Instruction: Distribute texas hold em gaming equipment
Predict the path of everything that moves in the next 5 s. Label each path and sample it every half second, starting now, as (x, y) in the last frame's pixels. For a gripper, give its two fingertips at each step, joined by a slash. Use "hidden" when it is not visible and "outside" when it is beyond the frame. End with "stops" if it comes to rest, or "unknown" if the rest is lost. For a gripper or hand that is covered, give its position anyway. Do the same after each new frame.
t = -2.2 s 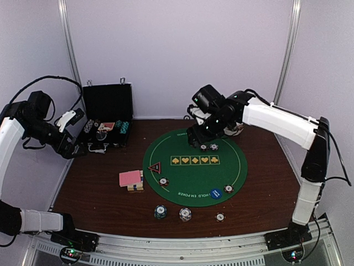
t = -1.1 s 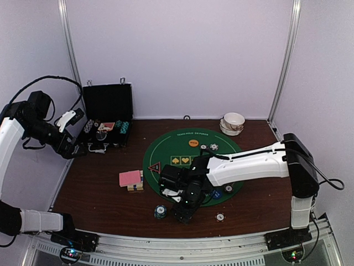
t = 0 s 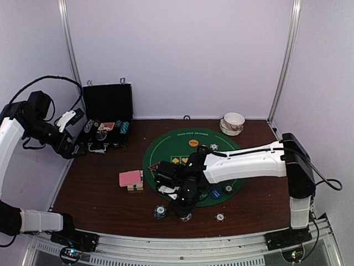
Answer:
robot's right gripper: (178, 214)/(184, 207) (172, 176)/(179, 170) (169, 170)/(176, 166) (165, 172)/(174, 168) (164, 168)/(174, 164) (169, 192)/(184, 180) (175, 219)/(188, 204) (178, 221)/(188, 208) (180, 220)/(188, 211) (182, 218)/(188, 210) (190, 201)/(196, 194)

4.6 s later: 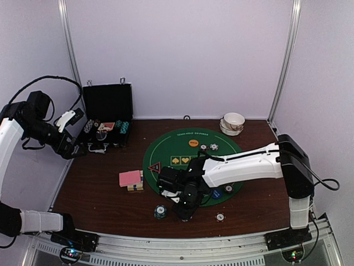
robot's right gripper: (182, 217)/(187, 210) (193, 200)/(199, 194) (199, 200)/(205, 195) (187, 198)/(199, 187) (156, 213)/(168, 196) (154, 216)/(164, 202) (156, 216)/(164, 204) (158, 214)/(163, 206) (158, 211)/(163, 204) (171, 161)/(178, 156) (185, 152)/(192, 148)

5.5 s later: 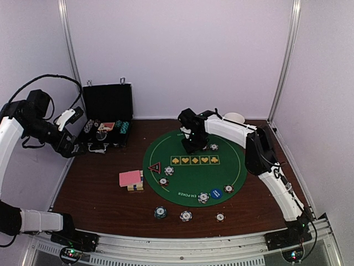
green poker chips: (160, 212) (160, 212) (160, 212) hidden hidden hidden hidden hidden hidden hidden (172, 188)
robot's right gripper: (190, 152)/(196, 149) (186, 148)/(196, 144) (167, 160)/(181, 150) (151, 212)/(163, 195) (155, 216)/(163, 204) (157, 217)/(163, 208) (158, 215)/(163, 208) (163, 192)/(168, 186) (169, 190)/(175, 184) (168, 191)/(175, 184) (161, 193)/(173, 180)

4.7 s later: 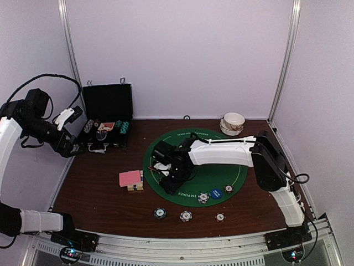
green poker chips: (160, 213) (160, 213) hidden hidden hidden hidden hidden hidden hidden (235, 180) (235, 180)
robot's left gripper: (74, 141)/(85, 151) (74, 142)/(85, 153) (74, 144)/(85, 154) (74, 143)/(85, 154) (74, 143)/(85, 154) (74, 143)/(85, 154) (75, 145)/(85, 156) (79, 156)/(88, 167) (87, 161)/(95, 173) (101, 167)/(107, 182) (116, 168)/(118, 185)
robot's right gripper: (168, 192)/(178, 182) (152, 210)/(163, 193) (157, 221)/(165, 206) (159, 219)/(164, 209) (159, 216)/(163, 208) (170, 189)/(176, 181) (226, 177)/(233, 173) (231, 177)/(238, 174) (231, 182)/(238, 179) (224, 168)/(243, 163) (214, 156)/(235, 154)

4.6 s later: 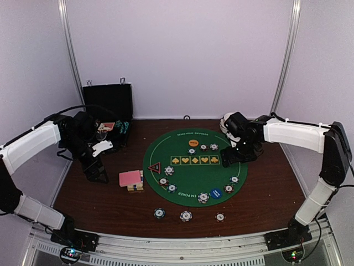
robot's left gripper: (102, 167)/(108, 182) (117, 167)/(118, 185) (121, 170)/(121, 187) (123, 172)/(122, 189) (124, 174)/(123, 190) (126, 173)/(125, 190) (126, 176)/(126, 186) (126, 173)/(126, 182) (126, 170)/(125, 188) (126, 173)/(125, 191) (128, 171)/(127, 188)
robot's right gripper: (223, 165)/(243, 160) (214, 156)/(235, 154) (207, 155)/(228, 152) (206, 156)/(227, 152) (205, 156)/(227, 153) (206, 155)/(227, 152) (206, 158)/(226, 156) (205, 159)/(225, 156) stops

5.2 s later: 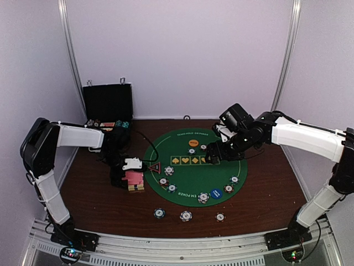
red-backed card deck: (133, 177) (134, 176) (134, 176) (134, 174) (135, 170) (137, 165) (139, 163) (140, 162) stops
robot's left gripper: (128, 172)/(127, 189) (128, 173)/(127, 187) (128, 173)/(127, 186) (127, 172)/(127, 184) (128, 169)/(128, 181) (131, 162)/(131, 175) (133, 161)/(133, 174) (134, 161)/(134, 174) (135, 161)/(135, 174) (136, 155)/(137, 174) (140, 154)/(139, 173)
robot's right gripper: (205, 161)/(223, 159) (205, 161)/(222, 159) (203, 160)/(219, 159) (194, 162)/(209, 163) (182, 164)/(196, 167) (163, 165)/(174, 173) (149, 157)/(156, 168) (143, 158)/(148, 169) (139, 161)/(142, 167) (138, 160)/(139, 163) (139, 161)/(140, 163)

